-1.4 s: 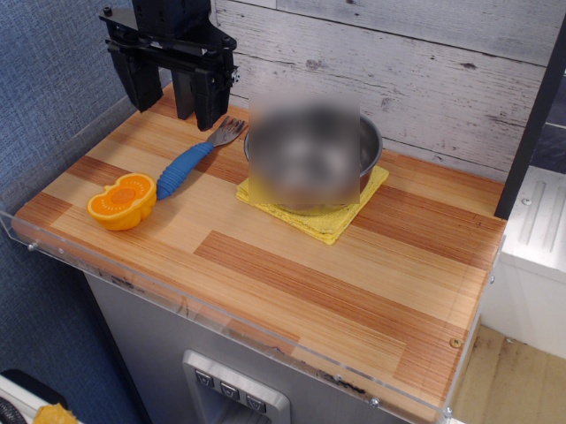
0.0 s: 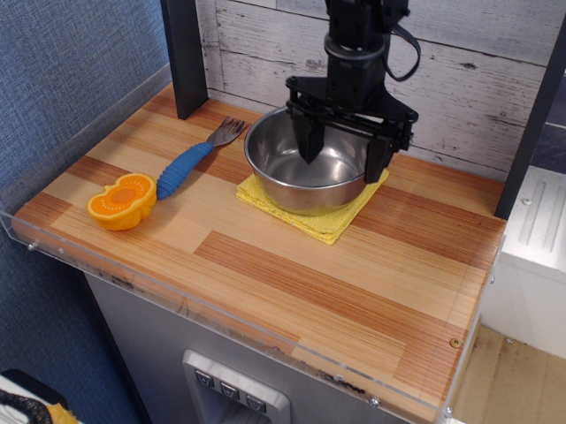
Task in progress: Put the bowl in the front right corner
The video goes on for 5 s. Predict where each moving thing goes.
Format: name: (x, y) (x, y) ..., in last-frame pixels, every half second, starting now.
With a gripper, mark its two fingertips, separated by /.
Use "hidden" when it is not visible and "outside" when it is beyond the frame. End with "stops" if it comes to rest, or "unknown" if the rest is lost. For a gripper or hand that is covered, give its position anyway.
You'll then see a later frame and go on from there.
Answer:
stainless steel bowl: (313, 158) (309, 153) (288, 126) (253, 112) (274, 178) (323, 229) (351, 249) (370, 267) (373, 271) stops
black robot gripper: (310, 162)/(372, 182) (326, 181)/(367, 197) (334, 135)/(348, 141) (309, 123)/(324, 130) (331, 209)/(346, 217) (373, 274)/(388, 284) (394, 294)/(410, 305) (408, 311)/(427, 323) (372, 246)/(422, 278) (305, 132)/(386, 167) (248, 97)/(325, 123)

